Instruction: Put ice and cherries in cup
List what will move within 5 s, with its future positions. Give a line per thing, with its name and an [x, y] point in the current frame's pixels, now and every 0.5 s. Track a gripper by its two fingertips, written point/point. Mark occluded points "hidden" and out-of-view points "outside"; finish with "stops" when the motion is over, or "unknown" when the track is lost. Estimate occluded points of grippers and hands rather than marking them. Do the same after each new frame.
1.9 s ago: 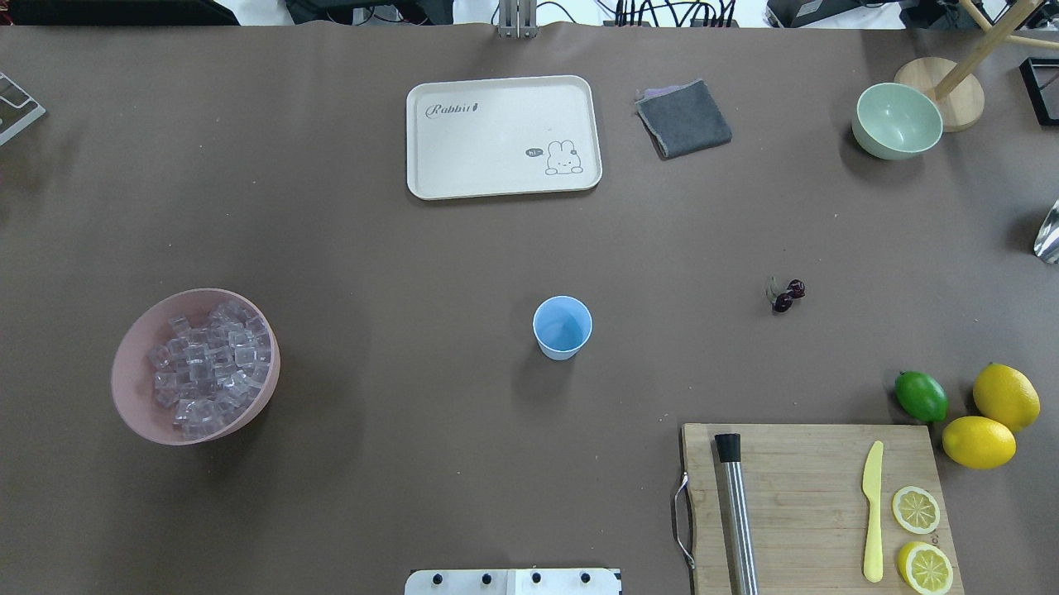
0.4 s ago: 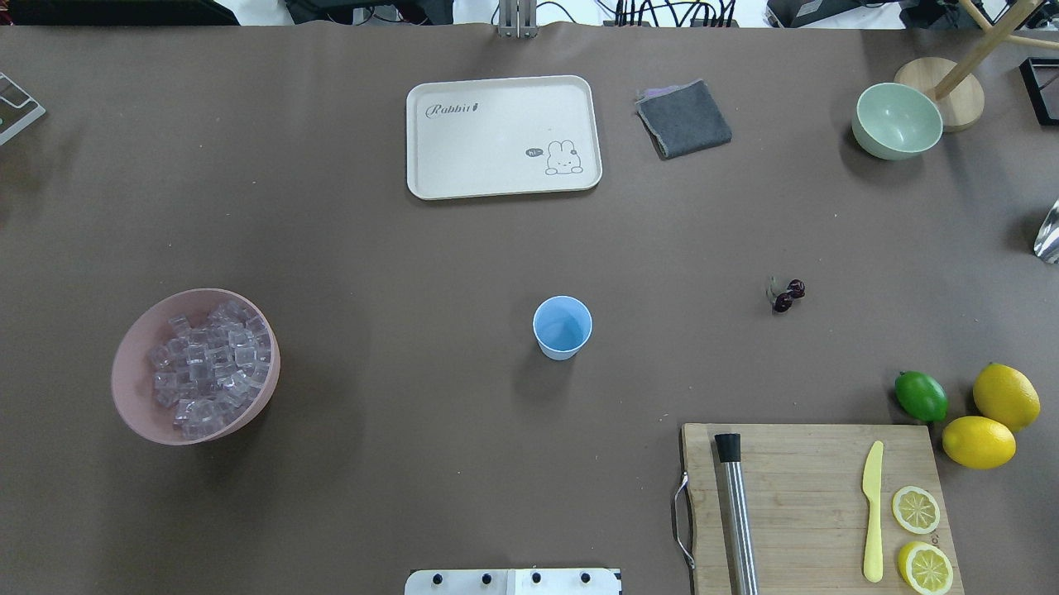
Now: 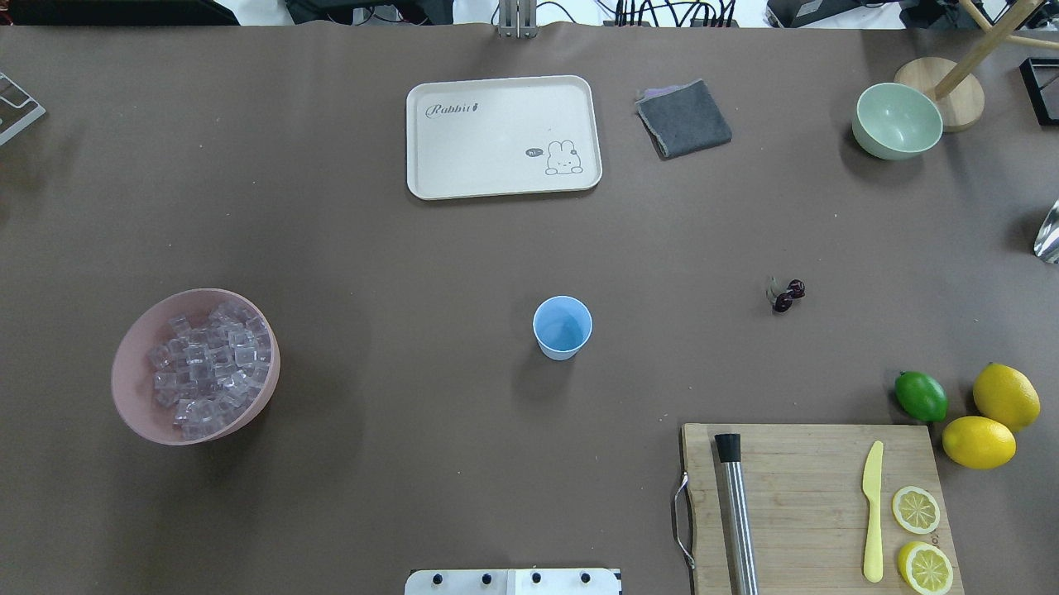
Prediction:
robot's left gripper: outside outside outside outside outside/[4, 272] [18, 296]/[85, 302] [122, 357]/[187, 359] [152, 389]/[216, 393] [159, 397]/[222, 401] [172, 393]/[234, 398] [168, 396]/[230, 401]

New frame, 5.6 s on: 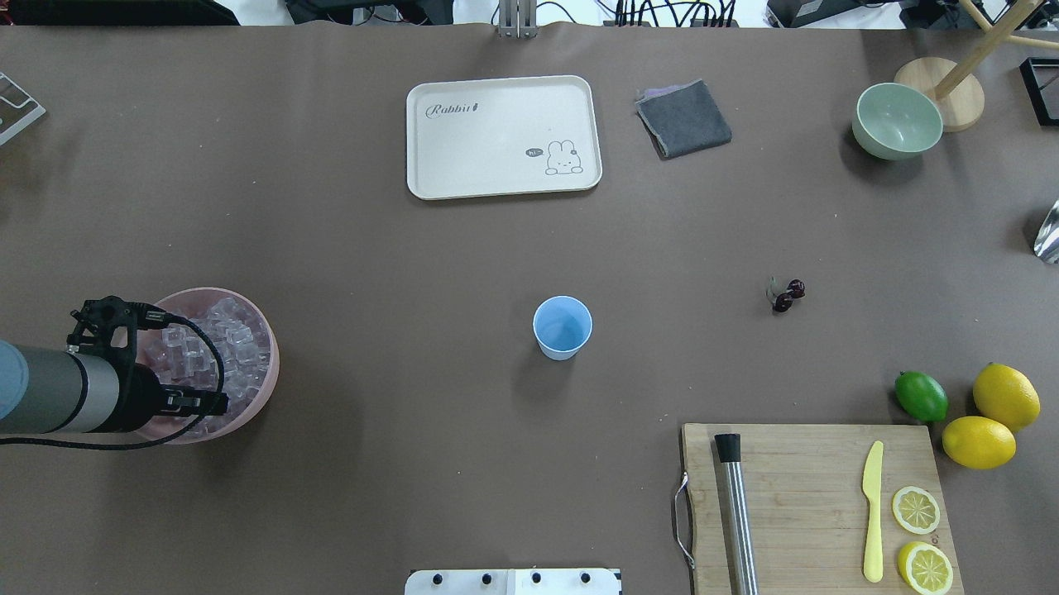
clear ice cube: [217, 407] [216, 407] [215, 407] [210, 407] [241, 371] [324, 324] [434, 284] [528, 302] [573, 319] [579, 326] [571, 330]
robot's left gripper: [177, 400]/[227, 404] [185, 402]/[223, 405] [188, 403]/[218, 406] [188, 404]/[218, 407] [194, 375]/[225, 376] [312, 312]/[341, 307] [418, 278]/[447, 269] [509, 298]/[539, 292] [554, 307]/[585, 302] [560, 318]/[591, 314] [543, 323]/[582, 317]

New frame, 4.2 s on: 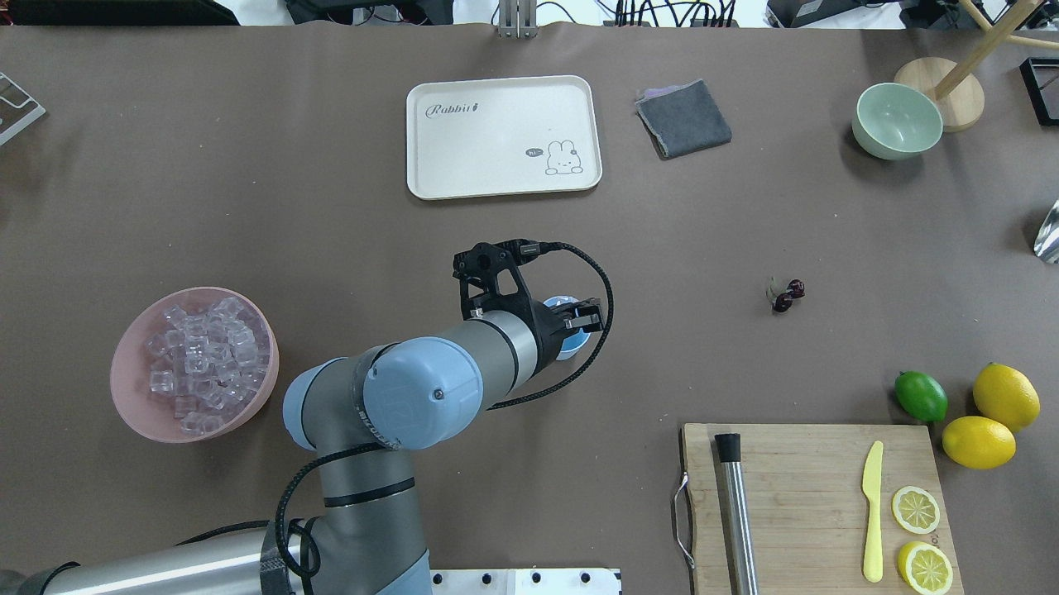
clear ice cube: [584, 324] [576, 328] [568, 332] [560, 335] stops
robot's left gripper: [561, 311]/[592, 306] [552, 320]/[583, 316] [537, 324]/[588, 317] [521, 327]/[585, 319] [434, 328]/[504, 332] [304, 301]/[370, 319] [222, 299]/[280, 327] [222, 299]/[257, 315] [214, 293]/[249, 309] [197, 297]/[238, 312] [206, 301]/[249, 308]

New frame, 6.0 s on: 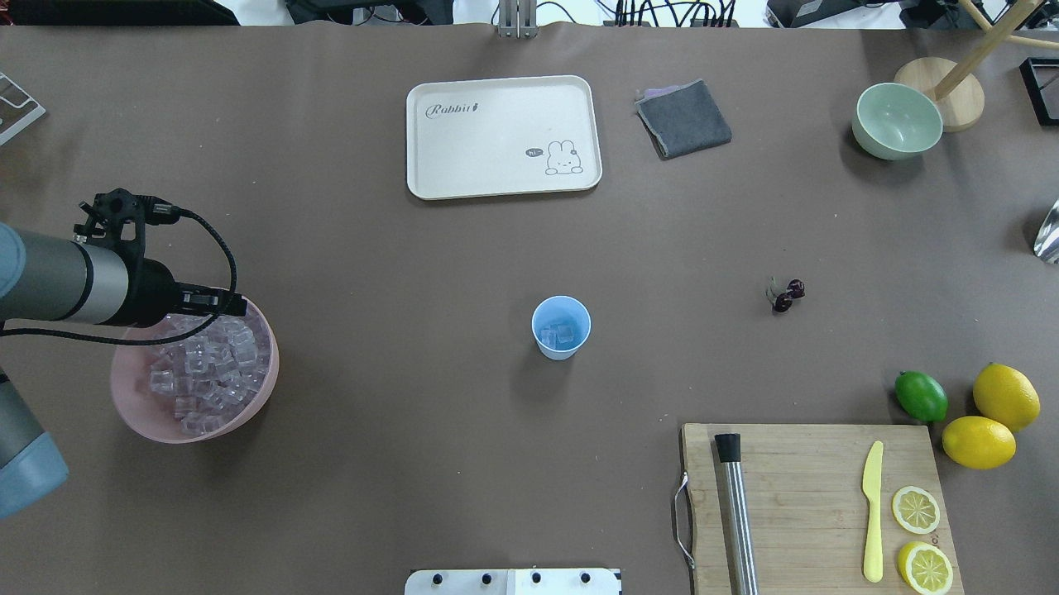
clear ice cube: [230, 309] [230, 309] [230, 309] [230, 309] [230, 309] [254, 295] [329, 290] [446, 299] [531, 309] [561, 317] [554, 326]
robot's left gripper: [212, 305]/[246, 308] [214, 305]/[245, 308] [215, 306]/[243, 309] [217, 306]/[241, 309] [222, 306]/[237, 309] [222, 299]/[237, 302] [314, 286]/[329, 285] [450, 306]/[467, 303] [529, 312]/[545, 308] [540, 313]/[570, 306] [498, 326]/[563, 316]

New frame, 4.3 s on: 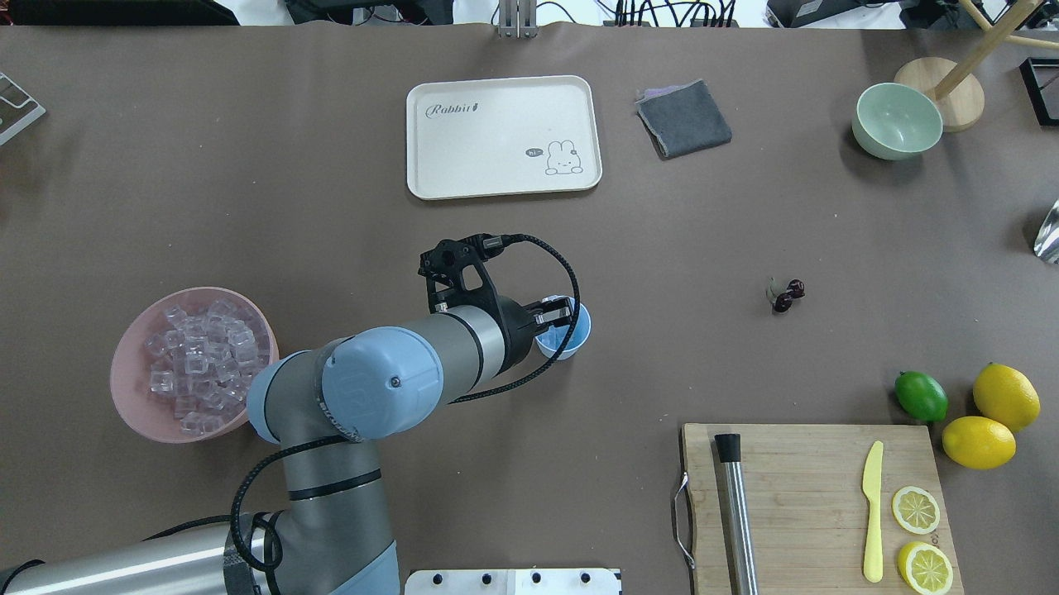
robot's left gripper: [544, 312]/[562, 307] [525, 320]/[581, 307] [410, 325]/[481, 325] [193, 258]/[263, 274] outside outside outside outside outside outside outside
robot's right gripper: outside outside outside [917, 220]/[984, 227] [799, 238]/[869, 245] [742, 283]/[812, 284] [742, 306]/[807, 298] [737, 293]/[795, 269] [745, 284]/[794, 254] [745, 283]/[777, 259] [747, 287]/[774, 267]

